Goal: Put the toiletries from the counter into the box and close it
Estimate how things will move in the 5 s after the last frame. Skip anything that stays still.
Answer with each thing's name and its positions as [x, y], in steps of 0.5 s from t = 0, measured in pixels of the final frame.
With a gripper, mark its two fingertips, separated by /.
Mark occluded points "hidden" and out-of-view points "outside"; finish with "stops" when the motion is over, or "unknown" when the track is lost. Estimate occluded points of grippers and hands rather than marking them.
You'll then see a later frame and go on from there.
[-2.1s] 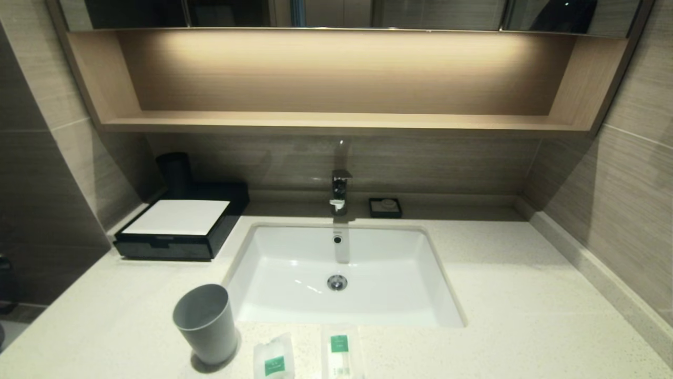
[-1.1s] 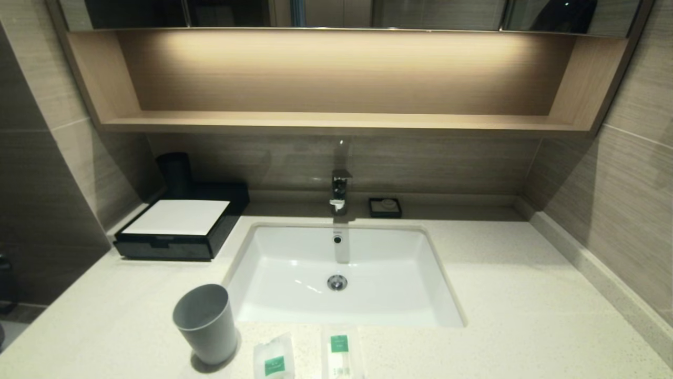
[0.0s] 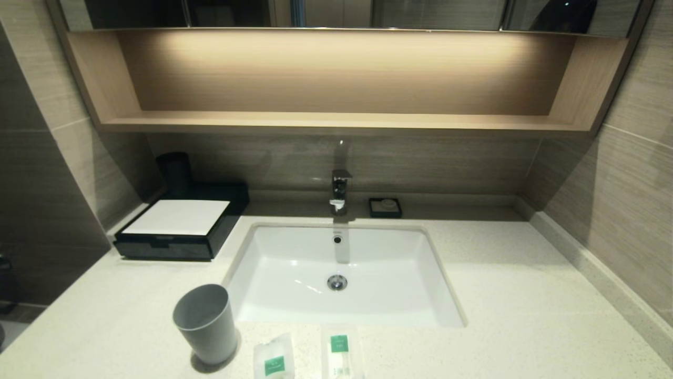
robot's left gripper: outside outside outside [24, 290]/[26, 290] [80, 241]/[82, 240] [112, 209]/[114, 209] [142, 214]/[144, 214] [146, 232]/[148, 232] [149, 240]/[150, 240] [151, 246]/[152, 246] [153, 247]/[155, 246]

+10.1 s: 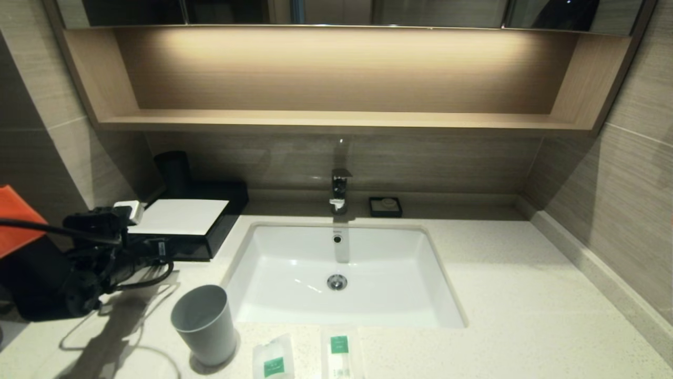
black box drawer: [177, 228] [177, 228] [177, 228] [177, 228] [176, 229] [176, 230] [175, 231] [173, 234] [170, 238] [167, 241] [165, 243]
robot's left gripper: [159, 244]/[160, 244] [160, 244]/[161, 244] [160, 244]/[161, 244] [162, 244]/[163, 244] [163, 246]/[164, 245] [163, 250]/[164, 249] [162, 252]/[163, 251] [160, 256]/[162, 256] [159, 261]/[160, 261] [157, 266]/[159, 266] [156, 268]/[157, 268]

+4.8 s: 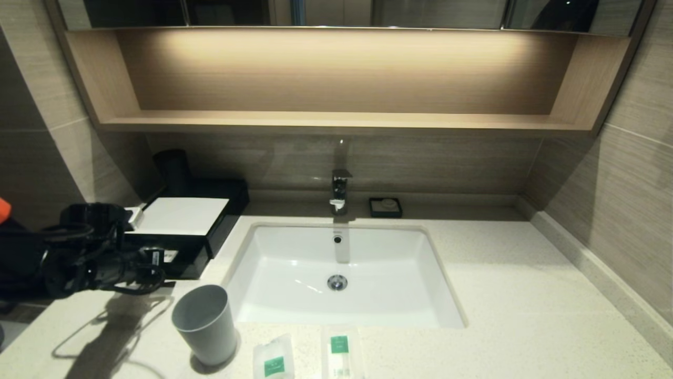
black box drawer: [165, 242] [164, 245] [162, 248] [159, 251] [155, 255] [152, 258] [149, 262] [146, 265] [142, 269] stops
robot's left gripper: [157, 268]/[158, 268] [155, 266]/[156, 266] [153, 269]/[154, 269] [150, 275]/[151, 275] [146, 280]/[147, 280] [143, 285]/[145, 284] [140, 291]/[141, 291] [136, 296]/[138, 296] [133, 301]/[134, 301] stops

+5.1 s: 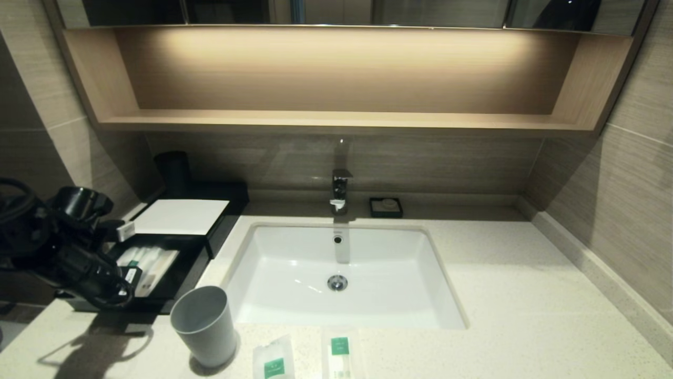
robot's left gripper: [131, 301]/[132, 301] [133, 287]/[135, 287] [130, 273]/[131, 273] [125, 263]/[127, 263] [120, 245]/[122, 245] [114, 225]/[116, 225] [113, 201]/[114, 201] [115, 196]/[116, 196] [157, 192]/[159, 192] [205, 207]/[206, 207] [224, 244]/[225, 245]

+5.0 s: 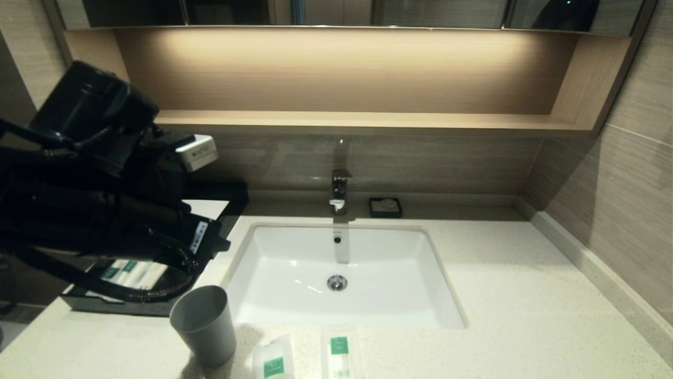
robot's left gripper: [224, 244]/[225, 245] [241, 294]/[242, 295] [251, 338]/[253, 339] [258, 346]/[260, 347] [269, 353]/[271, 354] [274, 354]/[275, 355] [278, 356]/[280, 357] [283, 353]/[285, 353] [280, 358]/[284, 358] [256, 353]/[297, 358] [248, 356]/[305, 360]

